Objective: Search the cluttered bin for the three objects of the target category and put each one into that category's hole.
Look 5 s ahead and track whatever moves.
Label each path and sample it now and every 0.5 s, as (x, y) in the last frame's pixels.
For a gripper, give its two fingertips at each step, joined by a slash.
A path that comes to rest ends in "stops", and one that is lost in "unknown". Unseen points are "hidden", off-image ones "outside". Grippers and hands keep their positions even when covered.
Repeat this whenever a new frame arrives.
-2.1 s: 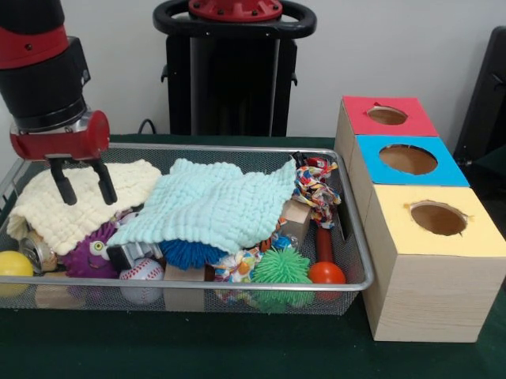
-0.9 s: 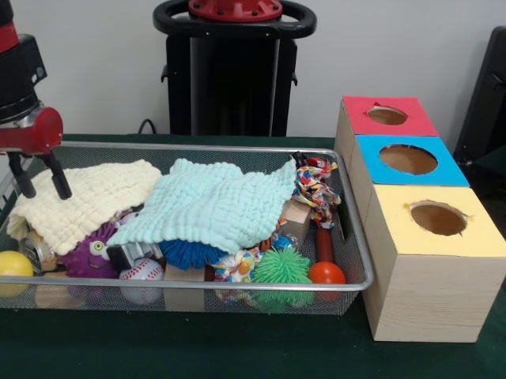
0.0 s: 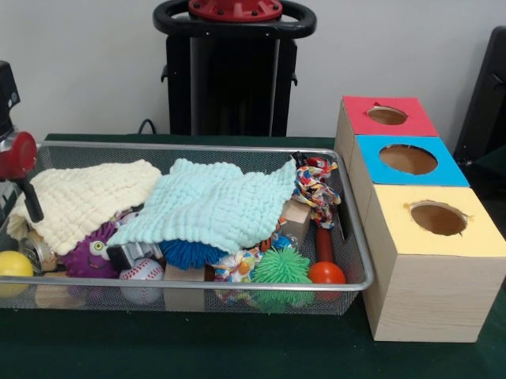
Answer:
crushed gold can: (42, 249) (42, 249) (42, 249) (42, 249) (42, 249) (42, 249) (47, 246) (51, 239) (50, 236) (53, 234) (54, 233)
gripper: (31, 221)/(2, 222) (40, 231)/(9, 236) (48, 234)/(17, 241) (47, 235)/(16, 242) (50, 242)/(18, 249) (58, 247)/(27, 254) (70, 243)/(41, 250) (74, 242)/(46, 250) (73, 241)/(46, 248) (69, 243)/(52, 247) (67, 244)/(56, 246)

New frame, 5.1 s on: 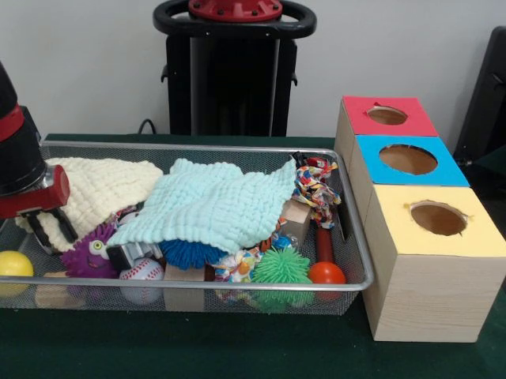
cream knitted cloth: (84, 195) (84, 195) (83, 186) (79, 175) (76, 169) (78, 171) (79, 172) (78, 171) (77, 171) (77, 171) (83, 173)
crushed gold can: (54, 233) (55, 232) (51, 216) (43, 197) (37, 185) (36, 186) (34, 184) (29, 178) (26, 175) (25, 174) (33, 174)
crumpled multicoloured paper: (123, 208) (123, 208) (120, 202) (113, 193) (105, 188) (99, 193) (95, 197) (91, 199) (89, 202) (89, 203) (93, 205)
yellow ball: hidden hidden (89, 202) (85, 199) (76, 205) (58, 227) (41, 235) (33, 234) (28, 234) stops
gripper: (67, 244)/(56, 246) (67, 243)/(56, 246) (66, 228)/(55, 231) (57, 200)/(45, 202) (52, 187)/(40, 190) (51, 192)/(38, 194) (48, 191)/(36, 193) (45, 183)/(31, 185) (41, 183)/(27, 185) (40, 183)/(25, 184) (46, 184)/(32, 185)

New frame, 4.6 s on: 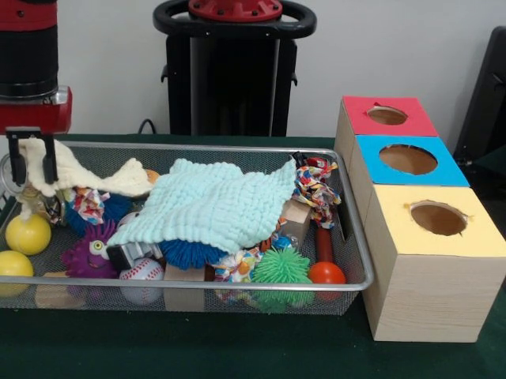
cream knitted cloth: (77, 171) (84, 173) (96, 174) (104, 164) (103, 156) (100, 156) (100, 156) (117, 157) (134, 159) (143, 156) (143, 152)
crushed gold can: (24, 174) (35, 174) (66, 171) (79, 156) (77, 143) (73, 144) (75, 145) (95, 146) (117, 145) (126, 141) (123, 135)
crumpled multicoloured paper: (89, 204) (94, 205) (119, 202) (131, 190) (127, 179) (122, 182) (123, 184) (142, 184) (160, 183) (166, 180) (164, 176)
gripper: (40, 183)/(26, 184) (47, 184)/(33, 184) (79, 181)/(66, 182) (94, 168)/(81, 169) (95, 151)/(82, 152) (83, 152)/(70, 152) (87, 153)/(73, 153) (103, 153)/(90, 153) (135, 153)/(122, 153) (145, 149)/(133, 149) (140, 143)/(127, 143)

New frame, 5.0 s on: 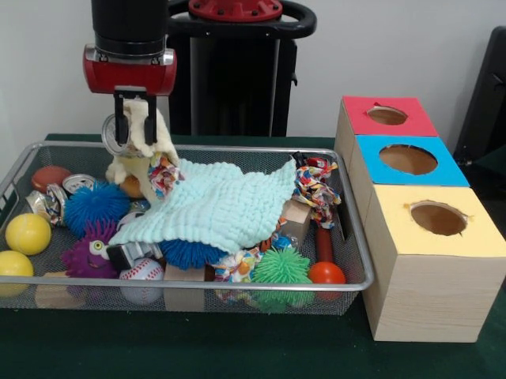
cream knitted cloth: (143, 152) (148, 151) (152, 151) (159, 153) (168, 156) (183, 156) (194, 152) (199, 150) (196, 149) (184, 165) (192, 176)
crushed gold can: (123, 135) (130, 131) (137, 128) (147, 127) (159, 130) (174, 131) (185, 128) (182, 125) (177, 124) (165, 159) (111, 205)
crumpled multicoloured paper: (164, 176) (170, 173) (175, 171) (183, 171) (193, 175) (205, 177) (213, 177) (209, 177) (204, 175) (188, 184) (189, 186)
gripper: (140, 142)/(127, 142) (144, 138)/(131, 137) (152, 135)/(139, 134) (162, 133)/(149, 132) (174, 138)/(162, 137) (189, 140)/(176, 138) (200, 135)/(187, 133) (193, 132)/(180, 129) (188, 131)/(174, 128) (180, 129)/(163, 125) (186, 130)/(153, 121)

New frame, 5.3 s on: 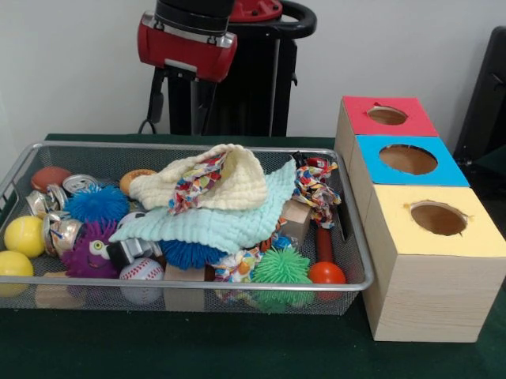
gripper: (188, 130)/(154, 121) (189, 131)/(155, 122) (183, 131)/(149, 123) (165, 130)/(132, 121) (138, 133)/(105, 124) (121, 146)/(89, 139) (138, 160)/(105, 155) (166, 162)/(131, 159) (217, 162)/(182, 159) (233, 164)/(197, 160) (227, 168)/(191, 160)

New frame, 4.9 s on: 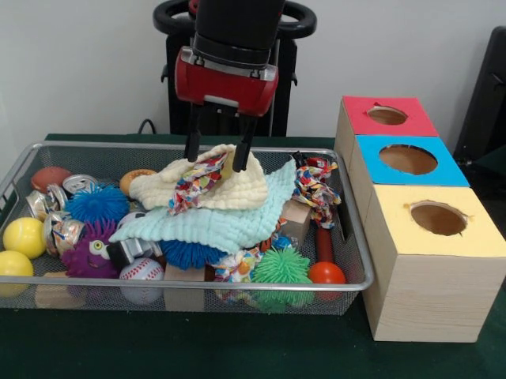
gripper: (226, 167)/(191, 160) (227, 165)/(192, 157) (222, 161)/(186, 153) (239, 173)/(202, 167) (260, 185)/(223, 181) (281, 190)/(245, 187) (288, 192)/(251, 189) (283, 189)/(247, 185) (255, 184)/(220, 178) (228, 195)/(195, 187) (197, 206)/(166, 198)

